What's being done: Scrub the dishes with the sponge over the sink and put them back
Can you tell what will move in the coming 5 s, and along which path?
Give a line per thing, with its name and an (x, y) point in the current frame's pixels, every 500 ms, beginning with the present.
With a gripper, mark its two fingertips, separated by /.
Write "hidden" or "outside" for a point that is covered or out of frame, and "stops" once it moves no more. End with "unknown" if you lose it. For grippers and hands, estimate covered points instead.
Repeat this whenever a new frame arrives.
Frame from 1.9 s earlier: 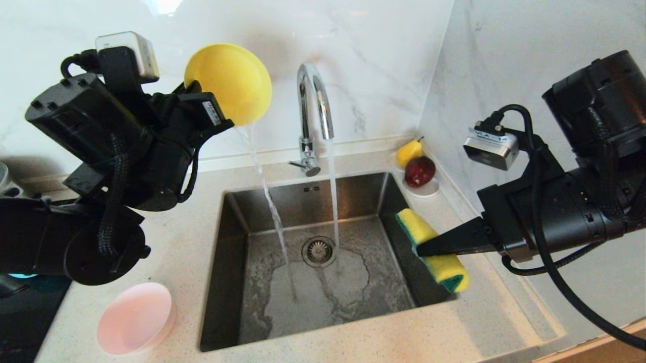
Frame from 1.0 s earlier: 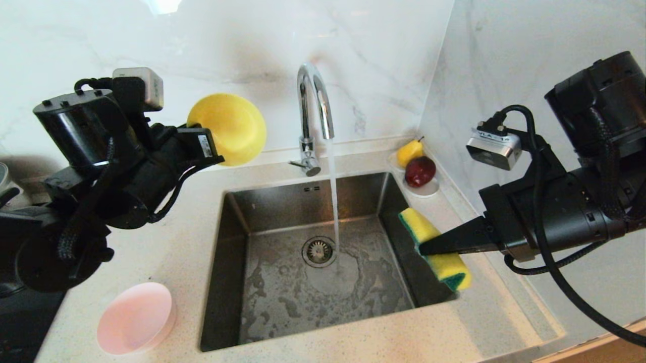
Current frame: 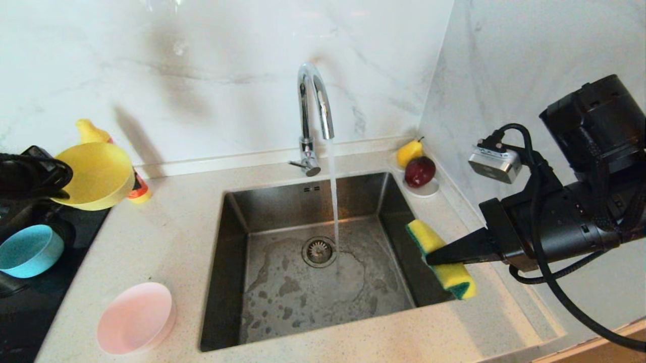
yellow bowl: (91, 176) (84, 213) (99, 242) (107, 245) stops
robot's left gripper: (63, 198)/(64, 197) (55, 240)/(56, 239) (78, 263)/(79, 263) (85, 267)/(86, 266) (64, 270)/(88, 243) (65, 246)/(66, 245) (81, 298)/(82, 298) (82, 329)/(114, 310) (85, 341)/(133, 312) (90, 347)/(143, 315) (99, 344)/(137, 321)

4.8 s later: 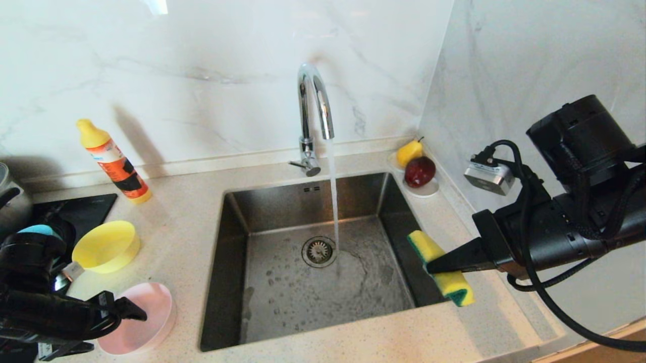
pink bowl: (136, 319) (140, 317) (159, 296) (178, 273) (206, 258) (253, 258) (286, 254) (304, 250) (323, 247) (329, 241) (330, 239)
yellow and green sponge: (440, 268) (439, 266) (440, 266) (442, 266) (443, 266) (443, 268) (445, 269) (449, 272) (454, 275) stops
robot's left gripper: (91, 348)/(143, 317) (112, 335)/(125, 327) (117, 325)/(117, 325) (133, 291)/(133, 291) (181, 267)/(182, 267) (231, 270)/(232, 270) (266, 265)/(267, 265) (293, 260)/(293, 259) (301, 256)/(301, 256) (306, 251)/(307, 251) (310, 248)/(310, 247)
robot's right gripper: (427, 275)/(428, 275) (426, 273)/(427, 273) (428, 275)/(429, 276) (429, 274)/(430, 274) (429, 273)/(429, 273) (429, 275)/(430, 275) (430, 276)/(430, 277) (433, 279)/(434, 279) (438, 281)/(439, 282) stops

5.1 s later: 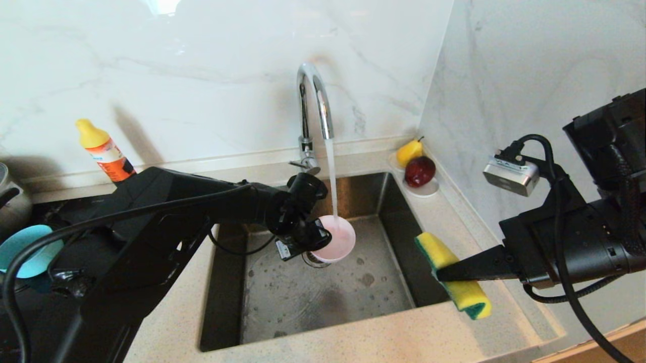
pink bowl: (330, 239) (311, 220) (293, 201) (274, 180) (247, 125) (231, 79) (230, 84) (243, 173) (272, 216) (302, 228) (320, 236)
yellow and green sponge: (453, 275) (454, 277) (454, 278) (454, 279) (457, 282) (459, 285) (461, 284) (454, 279) (427, 294) (388, 298) (362, 281)
robot's left gripper: (309, 248)/(310, 248) (309, 251)/(310, 251) (297, 241)/(297, 241) (244, 188)/(245, 187) (216, 131)/(216, 131) (201, 81)/(202, 80) (196, 78)/(197, 78) (223, 185)/(223, 185) (242, 195)/(242, 195) (272, 218)/(273, 218) (288, 223)/(289, 223)
robot's right gripper: (438, 282)/(438, 283) (438, 283)/(438, 283) (437, 282)/(438, 282) (440, 286)/(440, 286) (441, 288)/(442, 288) (443, 291)/(444, 291) (444, 292)/(445, 292) (440, 282)/(441, 282) (408, 308)/(409, 307) (365, 308)/(366, 308) (347, 294)/(348, 294)

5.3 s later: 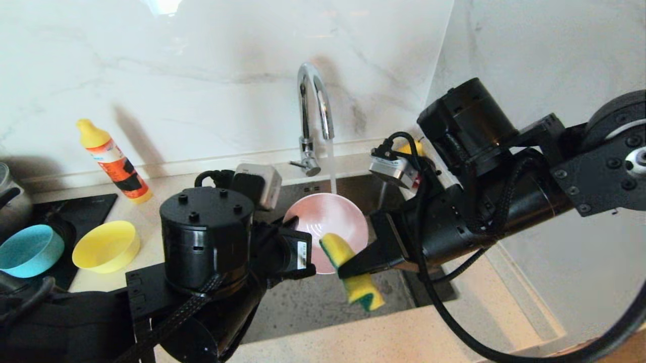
pink bowl: (326, 234) (327, 240) (328, 246) (329, 251) (325, 246) (321, 233) (318, 226) (315, 222) (313, 222) (313, 227) (312, 231)
yellow and green sponge: (352, 272) (345, 256) (340, 241) (347, 241) (356, 252) (350, 265) (328, 268) (327, 268) (335, 257) (338, 240) (341, 223)
robot's left gripper: (291, 218)/(292, 218) (291, 225)/(292, 225) (293, 232)/(294, 232) (296, 237)/(297, 237) (292, 230)/(292, 230) (287, 218)/(288, 218) (285, 210)/(286, 210) (283, 209)/(284, 209) (281, 207)/(282, 208) (279, 214)/(280, 214) (280, 218)/(280, 218)
robot's right gripper: (336, 283)/(337, 283) (331, 260)/(332, 260) (325, 247)/(326, 247) (331, 241)/(332, 241) (348, 265)/(349, 265) (339, 273)/(341, 274) (312, 278)/(313, 278) (306, 284)/(307, 284) (338, 270)/(339, 270) (339, 240)/(340, 240) (323, 228)/(324, 229)

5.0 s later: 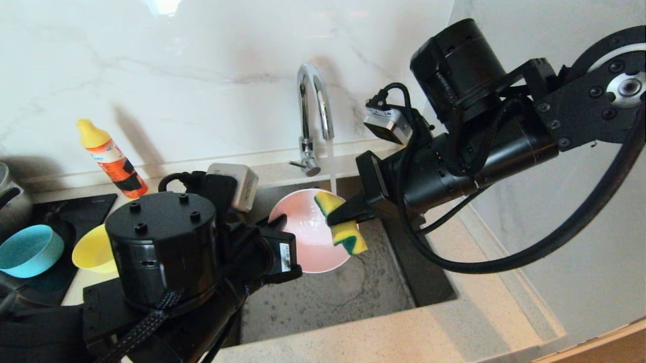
pink bowl: (312, 231) (314, 232) (313, 227) (312, 225) (309, 222) (306, 221) (305, 227) (303, 240) (302, 253) (304, 259) (318, 243)
yellow and green sponge: (341, 223) (325, 242) (326, 265) (312, 272) (321, 274) (337, 260) (346, 235) (366, 227) (387, 220) (405, 217) (416, 227)
robot's left gripper: (280, 218)/(280, 218) (280, 218)/(281, 219) (281, 213)/(282, 213) (280, 211)/(281, 211) (276, 209)/(276, 209) (273, 209)/(274, 209) (273, 214)/(273, 214) (276, 230)/(277, 230) (272, 247)/(272, 247) (276, 265)/(277, 265) (294, 249)/(294, 249)
robot's right gripper: (323, 228)/(324, 229) (308, 251)/(309, 251) (311, 276)/(312, 276) (293, 286)/(294, 286) (307, 284)/(309, 285) (326, 271)/(327, 271) (332, 245)/(333, 245) (346, 217)/(347, 218) (373, 206)/(374, 207) (389, 226)/(390, 226) (400, 236)/(400, 237)

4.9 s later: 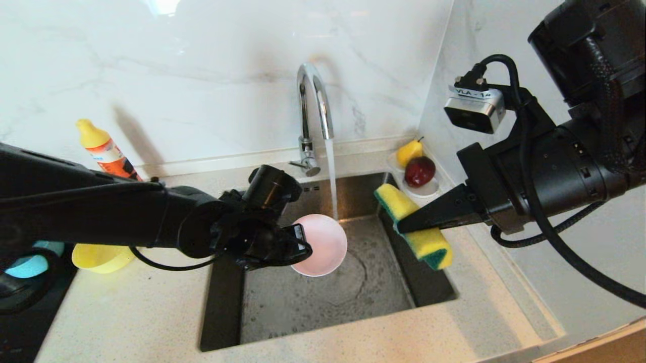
pink bowl: (316, 245) (322, 237) (325, 229) (327, 226) (330, 229) (329, 233) (326, 236) (326, 233) (310, 223) (280, 202) (255, 162)
yellow and green sponge: (413, 227) (423, 226) (428, 227) (427, 228) (424, 227) (422, 227) (421, 228) (420, 229) (421, 229) (422, 230) (423, 237)
robot's left gripper: (290, 253)/(290, 252) (298, 244)/(299, 244) (299, 238)/(299, 238) (306, 231)/(306, 231) (307, 239)/(307, 238) (309, 245)/(309, 244) (304, 253)/(305, 252) (305, 242)/(306, 242) (301, 247)/(301, 247) (257, 213)/(257, 212) (225, 171)/(226, 171)
robot's right gripper: (397, 235)/(398, 235) (407, 236)/(408, 236) (410, 236)/(411, 236) (410, 238)/(411, 239) (405, 236)/(406, 236) (405, 236)/(406, 236) (404, 235)/(405, 235) (403, 238)/(404, 238) (404, 236)/(405, 236) (405, 240)/(406, 240) (408, 246)/(409, 247)

